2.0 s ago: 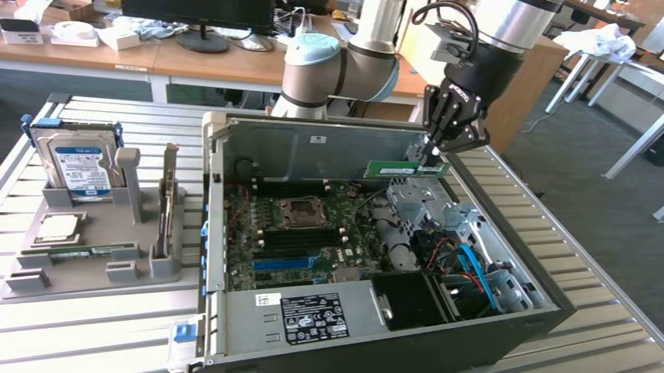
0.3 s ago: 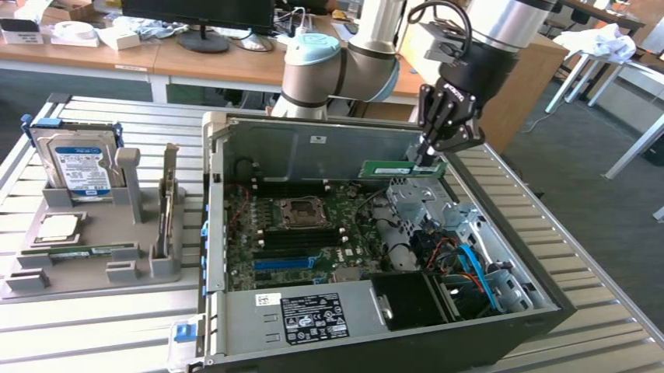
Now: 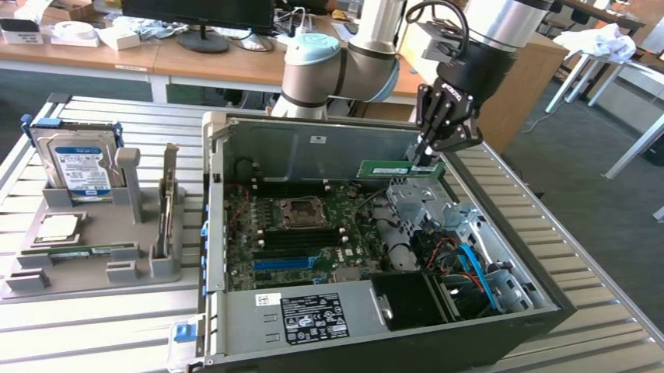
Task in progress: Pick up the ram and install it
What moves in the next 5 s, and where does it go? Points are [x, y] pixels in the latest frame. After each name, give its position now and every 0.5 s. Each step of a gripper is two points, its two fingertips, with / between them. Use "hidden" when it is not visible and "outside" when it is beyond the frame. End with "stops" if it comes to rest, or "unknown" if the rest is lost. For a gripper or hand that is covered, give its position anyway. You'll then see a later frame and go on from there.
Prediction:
green RAM stick: [403, 169] [398, 169] [394, 168] [389, 168] [385, 168] [379, 168] [373, 168] [367, 168] [361, 167] [354, 167] [347, 167]
gripper: [419, 163]/[419, 163] [415, 163]/[415, 163] [411, 162]/[411, 163] [407, 162]/[407, 163] [402, 162]/[402, 163] [397, 162]/[397, 162] [391, 161]/[392, 162] [385, 161]/[386, 162] [379, 161]/[379, 162] [373, 161]/[373, 162] [366, 161]/[366, 162]

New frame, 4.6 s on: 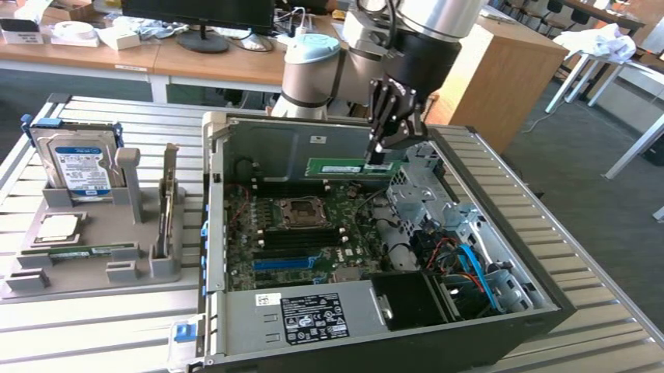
green RAM stick: [353, 167] [346, 167] [340, 167] [333, 167] [327, 167] [325, 167] [324, 167] [324, 167] [323, 166] stops
gripper: [371, 161]/[372, 162] [365, 161]/[365, 161] [358, 161]/[359, 161] [352, 161]/[353, 161] [347, 161]/[347, 161] [346, 161]/[347, 161] [345, 161]/[345, 161] stops

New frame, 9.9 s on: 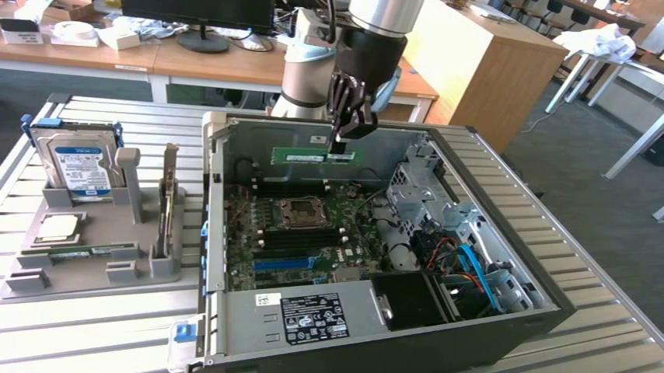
green RAM stick: [314, 156] [314, 159] [314, 161] [313, 163] [313, 165] [313, 167] [312, 169] [312, 171] stops
gripper: [335, 151]/[335, 151] [334, 153]/[334, 153] [333, 155]/[334, 156] [333, 157]/[333, 158] [332, 160]/[332, 160] [331, 162]/[332, 162] [331, 164]/[331, 164] [330, 165]/[331, 166] stops

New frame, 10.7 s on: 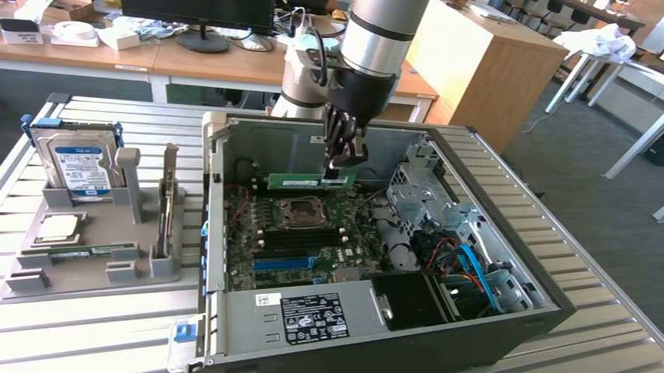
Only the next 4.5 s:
green RAM stick: [311, 181] [312, 184] [312, 186] [313, 189] [313, 191] [312, 192] [312, 194] stops
gripper: [329, 176]/[329, 177] [330, 179]/[330, 180] [331, 183]/[331, 184] [331, 184]/[331, 184] [331, 185]/[331, 185] [330, 187]/[331, 188] [330, 189]/[330, 190] stops

